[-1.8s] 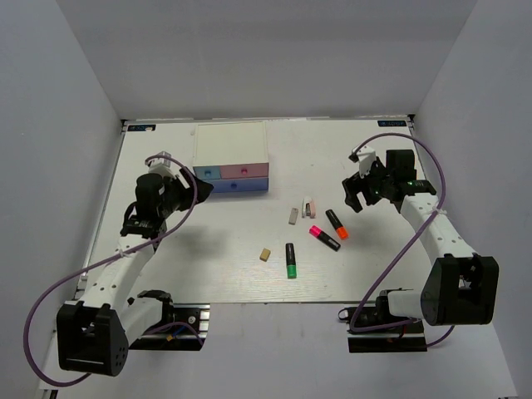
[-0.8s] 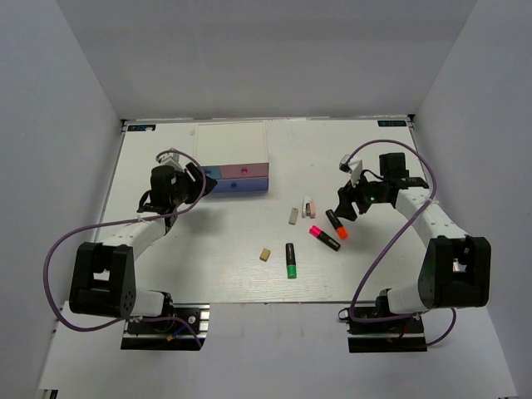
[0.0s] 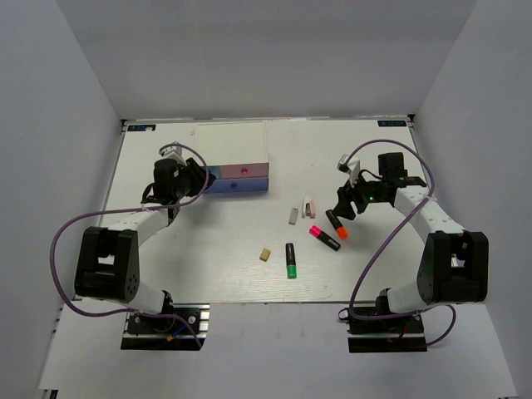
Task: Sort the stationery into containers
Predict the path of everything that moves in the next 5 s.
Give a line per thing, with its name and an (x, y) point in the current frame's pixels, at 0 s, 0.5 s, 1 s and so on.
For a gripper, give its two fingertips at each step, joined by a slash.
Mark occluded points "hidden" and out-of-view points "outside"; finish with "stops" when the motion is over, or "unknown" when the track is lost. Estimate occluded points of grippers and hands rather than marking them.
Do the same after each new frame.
small light blue drawer: (207, 171) (206, 171) (205, 174) (204, 179) stops
robot's left gripper: (206, 180)/(214, 176) (208, 178)/(214, 175) (209, 180)/(212, 178) (206, 194)/(210, 192) (198, 203)/(216, 198) (195, 207)/(210, 204) (222, 219)/(231, 219) (256, 241)/(272, 246) (262, 250)/(276, 257) (263, 248)/(269, 251) (248, 172)/(254, 171)
robot's right gripper: (332, 212)/(340, 200) (332, 212)/(340, 199) (332, 214)/(340, 201) (330, 217)/(340, 200) (329, 215)/(340, 198) (327, 210)/(332, 188) (319, 200)/(321, 191) (320, 201)/(331, 184) (322, 201)/(332, 187) stops

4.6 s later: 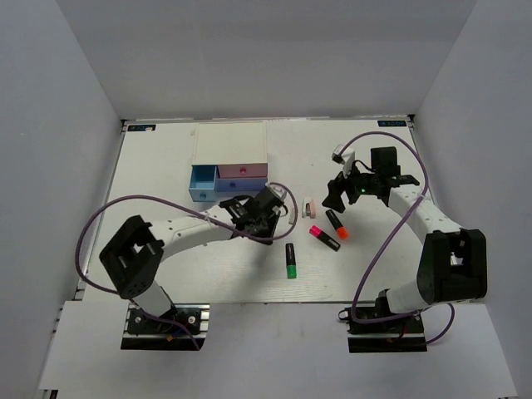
grey-white eraser: (293, 216) (293, 216) (293, 216) (293, 216) (293, 216) (293, 216) hidden (292, 219) (262, 189) (216, 169) (198, 166)
robot's left gripper: (265, 237)/(271, 239) (237, 169)/(243, 167) (204, 168)/(210, 165) (189, 176)/(208, 167) (191, 194)/(212, 185) (190, 222)/(208, 212) (190, 229)/(208, 217) (189, 230)/(207, 218) (191, 237)/(208, 225) stops
robot's right gripper: (323, 203)/(335, 186) (322, 205)/(334, 187) (321, 208)/(332, 191) (320, 206)/(327, 186) (307, 226)/(299, 203) (303, 217)/(291, 203) (294, 220)/(286, 213) (292, 221)/(288, 218) (260, 190)/(258, 185) (209, 168)/(208, 162) (194, 168)/(194, 161)

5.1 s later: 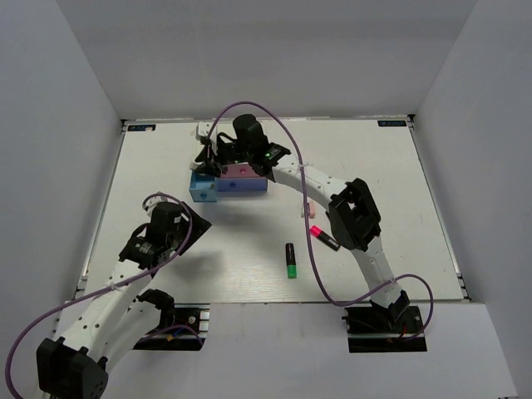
small light blue drawer: (204, 183) (204, 183) (204, 183) (204, 183) (204, 183) (204, 179) (205, 174) (206, 170) (206, 168) (206, 168) hidden
grey-white eraser: (198, 166) (207, 176) hidden hidden hidden hidden hidden hidden hidden hidden hidden
robot's left gripper: (193, 238)/(209, 224) (199, 230)/(209, 221) (205, 224)/(208, 222) (203, 221)/(208, 217) (202, 211)/(209, 207) (201, 202)/(208, 196) (203, 188)/(210, 183) (205, 180)/(213, 174) (207, 194)/(217, 187) (220, 195)/(231, 192) (234, 179)/(247, 178)
robot's right gripper: (194, 170)/(195, 160) (200, 170)/(201, 158) (233, 145)/(237, 132) (247, 170)/(250, 151) (249, 167)/(250, 159) (250, 165)/(250, 161) (250, 166)/(250, 162) (250, 166)/(250, 162) (251, 175)/(252, 160) (255, 169)/(257, 159) (268, 156)/(271, 146)

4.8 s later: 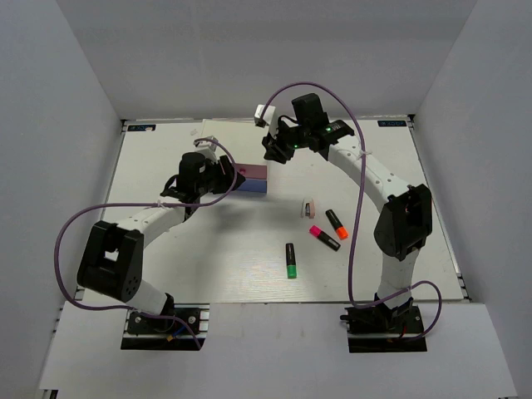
pink drawer: (243, 170) (243, 170) (245, 169) (244, 170) (242, 172) (240, 177) stops
robot's left gripper: (231, 179)/(244, 178) (238, 179)/(249, 178) (244, 173)/(250, 172) (244, 176)/(249, 175) (240, 180)/(245, 180) (241, 187)/(245, 186) (236, 196)/(247, 196) (228, 197)/(248, 197) (221, 220)/(240, 218) (217, 232)/(236, 229) (213, 237)/(233, 232)
robot's right gripper: (264, 157)/(267, 148) (268, 156)/(271, 147) (267, 157)/(271, 148) (265, 164)/(270, 150) (259, 164)/(264, 152) (256, 157)/(261, 143) (257, 157)/(266, 136) (280, 156)/(288, 142) (316, 199)/(327, 188) (327, 228)/(339, 219) (331, 223)/(338, 218)

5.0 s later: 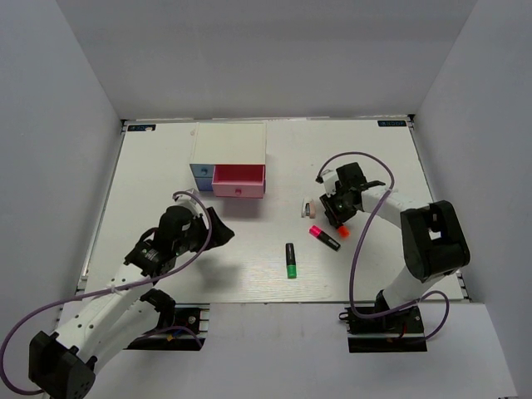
orange-capped highlighter: (338, 223) (309, 180) (263, 163) (240, 164) hidden hidden hidden hidden hidden hidden hidden
green-capped highlighter: (291, 260) (291, 260) (291, 260) (291, 260) (291, 260) (291, 260) (291, 260) (289, 259) (291, 226) (267, 174) (252, 163)
robot's left gripper: (213, 237)/(233, 233) (214, 241)/(234, 237) (217, 242)/(236, 237) (219, 242)/(239, 238) (234, 233)/(253, 232) (260, 228)/(280, 229) (279, 253)/(294, 255) (285, 254)/(293, 256) (290, 227)/(298, 230) (265, 162)/(272, 165) (255, 149)/(261, 154)
robot's right gripper: (331, 222)/(337, 218) (314, 192)/(318, 186) (256, 163)/(257, 156) (233, 163)/(233, 156) (234, 169)/(234, 154) (282, 130)/(285, 127) (338, 182)/(344, 179) (337, 188)/(346, 184) (328, 208)/(344, 197) (327, 214)/(332, 209) (327, 214)/(332, 209)

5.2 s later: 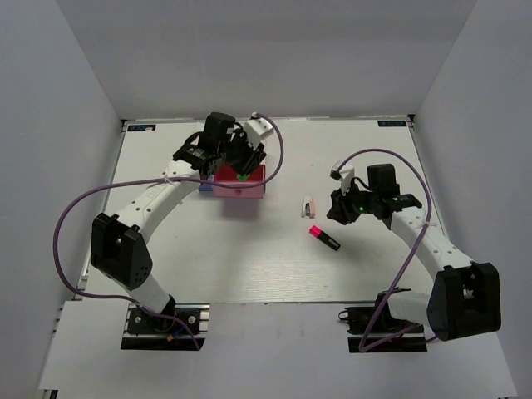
pink-capped highlighter: (325, 238) (325, 238) (325, 238) (325, 238) (326, 237) (318, 214) (300, 175) (271, 167) (242, 159) (239, 171) (235, 182)
robot's left gripper: (253, 158)/(259, 164) (247, 155)/(252, 162) (236, 152)/(254, 172) (219, 140)/(245, 154) (208, 207)/(232, 206) (216, 220)/(236, 214) (222, 224)/(241, 216) (221, 226)/(239, 218) stops
robot's right gripper: (327, 215)/(332, 210) (325, 217)/(334, 208) (324, 224)/(335, 210) (324, 240)/(335, 225) (320, 243)/(330, 230) (324, 245)/(327, 238) (291, 170)/(295, 162) (249, 153)/(252, 145) (239, 163)/(241, 156) (238, 174)/(243, 159) (241, 161)/(245, 153)

